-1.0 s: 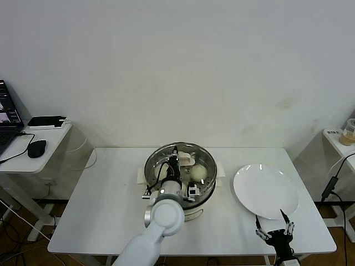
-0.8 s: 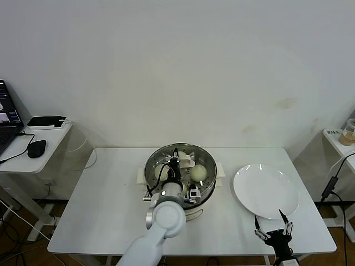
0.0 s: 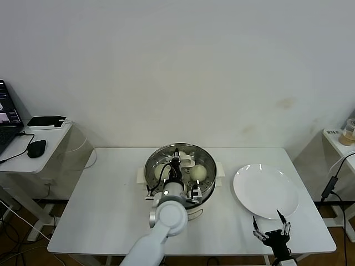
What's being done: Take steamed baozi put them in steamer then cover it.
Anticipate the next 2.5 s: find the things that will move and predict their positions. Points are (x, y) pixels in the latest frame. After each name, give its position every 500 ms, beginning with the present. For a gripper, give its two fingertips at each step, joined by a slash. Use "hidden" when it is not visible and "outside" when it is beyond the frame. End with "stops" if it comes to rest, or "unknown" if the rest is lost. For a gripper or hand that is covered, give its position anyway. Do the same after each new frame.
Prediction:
robot's left gripper: (177, 149)/(178, 151) (177, 149)/(177, 152) (177, 147)/(178, 160) (165, 149)/(171, 166) (123, 162)/(146, 174) (98, 195)/(124, 198)
robot's right gripper: (279, 212)/(256, 217) (278, 212)/(255, 217) (278, 213)/(255, 219) (280, 216)/(257, 221) (276, 215)/(253, 220) (276, 218)/(253, 223)

